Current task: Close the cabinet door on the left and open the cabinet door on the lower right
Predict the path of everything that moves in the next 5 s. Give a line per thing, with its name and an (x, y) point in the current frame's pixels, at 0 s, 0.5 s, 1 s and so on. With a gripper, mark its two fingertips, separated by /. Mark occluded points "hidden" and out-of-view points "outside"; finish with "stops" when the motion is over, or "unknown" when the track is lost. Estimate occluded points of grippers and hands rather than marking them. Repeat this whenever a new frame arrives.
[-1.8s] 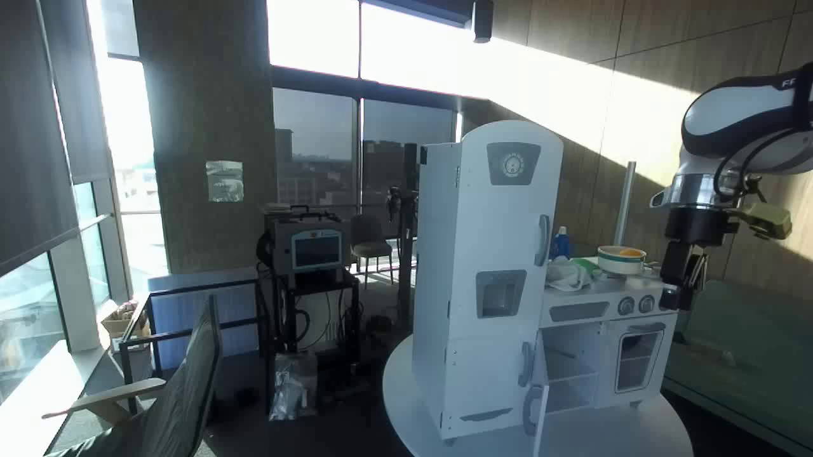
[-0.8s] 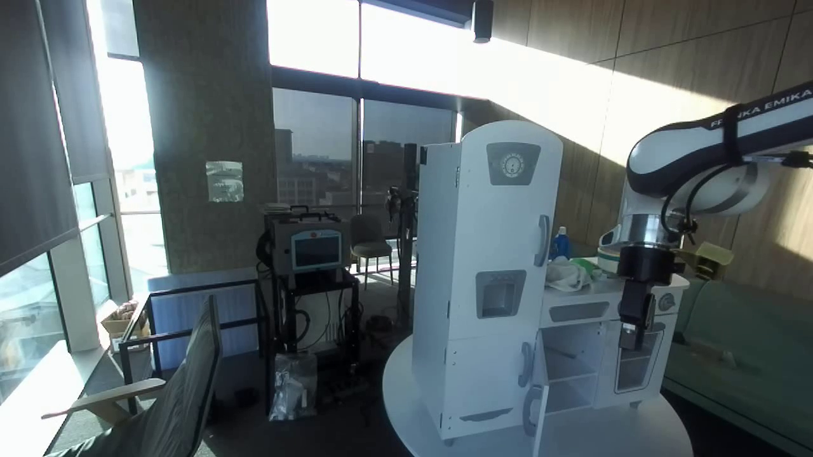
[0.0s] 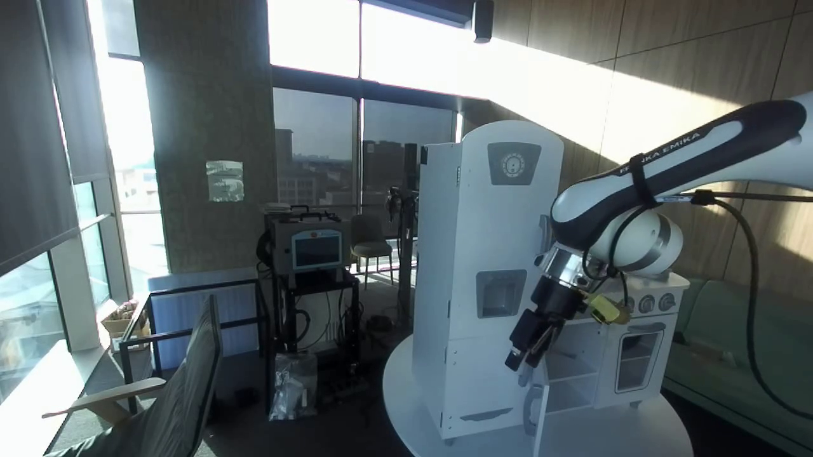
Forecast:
small white cabinet door with gray handle: (537, 390) (537, 390) (540, 390) (552, 391) (574, 388) (584, 383) (586, 380) (586, 379) (587, 377) (580, 368) (574, 360)
gripper: (531, 365)/(513, 369) (519, 375)/(495, 380) (522, 371)/(495, 373) (550, 366)/(520, 366) (582, 365)/(549, 362) (598, 360)/(563, 355) (594, 356)/(558, 348) (592, 361)/(556, 352) (598, 379)/(561, 369) (610, 370)/(575, 354) (613, 373)/(579, 354)

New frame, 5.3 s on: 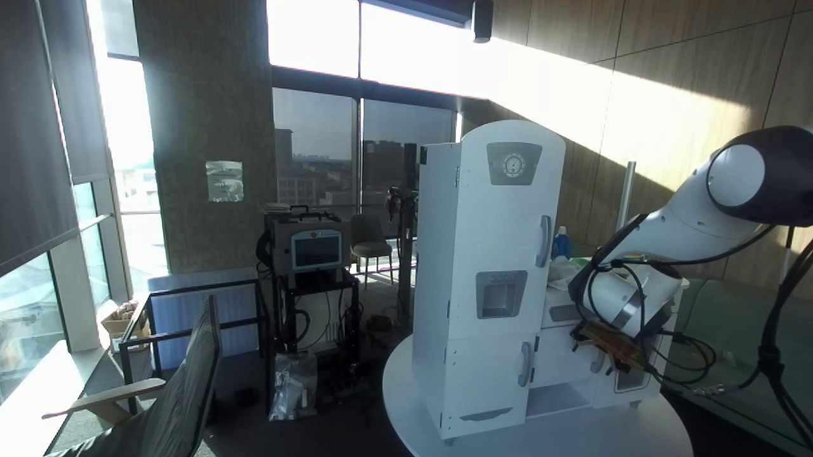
gripper: (606, 372)/(575, 351) (634, 388)/(597, 374) (642, 409)/(604, 407) (607, 412)/(576, 420) (540, 386)/(515, 402) (531, 372)/(505, 386) (529, 358)/(503, 367) (537, 357)/(510, 364) (533, 361)/(514, 366) (526, 368)/(522, 369) (535, 374)/(526, 376)

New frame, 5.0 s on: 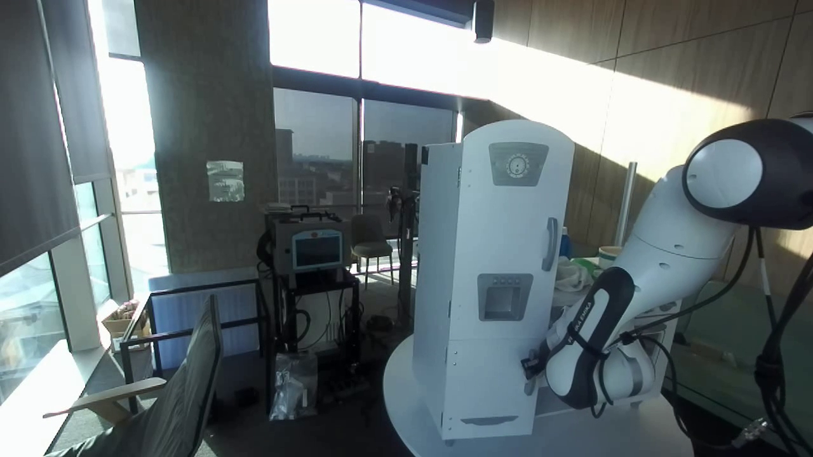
gripper: (535, 374)/(526, 376) (569, 385)/(544, 394) (636, 391)/(609, 406) (590, 371)/(563, 381) (555, 374)/(527, 380) (545, 356)/(516, 355) (545, 349)/(516, 342) (543, 347)/(514, 337) (545, 350)/(516, 340) (554, 369)/(525, 362) (540, 370)/(523, 367)

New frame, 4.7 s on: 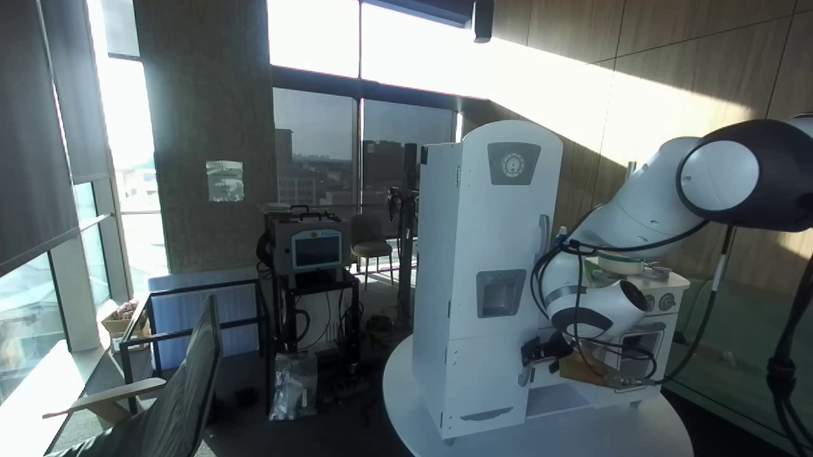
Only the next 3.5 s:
gripper: (550, 370)/(524, 365) (532, 371)/(523, 369) (530, 371)/(524, 370) (534, 377)/(528, 376) (576, 398)/(553, 400) (618, 417)/(584, 421) (587, 374)/(553, 368) (575, 344)/(543, 335)

